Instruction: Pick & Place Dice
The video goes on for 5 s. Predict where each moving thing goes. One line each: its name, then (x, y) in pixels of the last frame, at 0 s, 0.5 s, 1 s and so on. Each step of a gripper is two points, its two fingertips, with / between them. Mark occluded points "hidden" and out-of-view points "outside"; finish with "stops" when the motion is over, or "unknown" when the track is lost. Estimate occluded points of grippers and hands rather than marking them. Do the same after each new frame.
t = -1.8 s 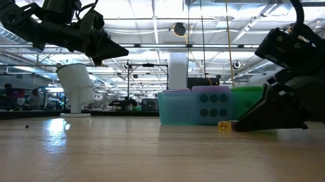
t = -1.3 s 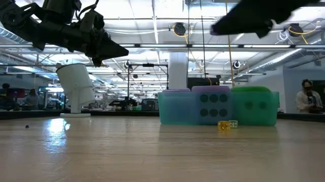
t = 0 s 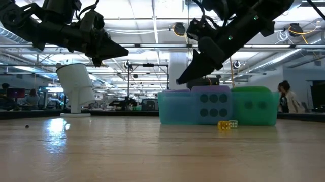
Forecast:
robot's left gripper: (129, 51)/(129, 50) (129, 50)/(129, 49) (130, 43)/(130, 42) (143, 35)/(143, 35) (173, 54)/(173, 53) (181, 54)/(181, 54) (180, 55)/(180, 55) (177, 66)/(177, 66) (162, 49)/(162, 49) (126, 40)/(126, 40) (126, 39)/(126, 38)
robot's right gripper: (178, 81)/(180, 81) (177, 80)/(178, 79) (177, 79)/(177, 77) (178, 80)/(179, 76) (179, 80)/(181, 75) (180, 79)/(180, 74) (178, 78)/(179, 73) (173, 69)/(175, 65) (201, 35)/(200, 37) (254, 44)/(237, 49) (242, 107)/(227, 103)

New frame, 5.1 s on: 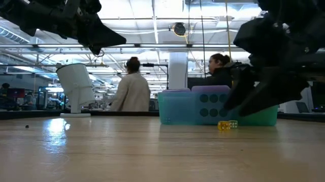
small translucent green die: (233, 124) hidden hidden hidden (173, 120) stops
robot's right gripper: (236, 111)/(223, 106) (233, 125)/(223, 120) (235, 136)/(229, 132) (235, 132)/(232, 130) (211, 83)/(208, 83) (174, 70)/(175, 70) (174, 70)/(176, 72) (222, 71)/(204, 71) (225, 127)/(211, 121) (224, 132)/(218, 129) (177, 61)/(177, 61)

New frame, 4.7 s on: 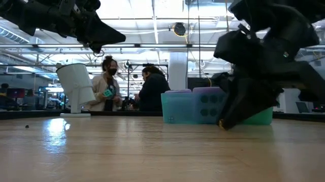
robot's left gripper: (126, 36)/(125, 35) (126, 35)/(126, 34) (126, 35)/(126, 34) (130, 35)/(130, 35) (174, 48)/(174, 48) (185, 69)/(185, 69) (166, 41)/(166, 41) (106, 21)/(106, 21) (90, 32)/(90, 32) (86, 54)/(86, 54) (87, 53)/(87, 53)
robot's right gripper: (219, 125)/(216, 123) (170, 61)/(170, 61) (177, 79)/(177, 78) (178, 77)/(176, 71) (176, 74)/(175, 68) (176, 73)/(174, 67) (184, 47)/(183, 47) (235, 13)/(234, 14) (251, 36)/(251, 36) (251, 48)/(251, 48) (251, 46)/(251, 46)

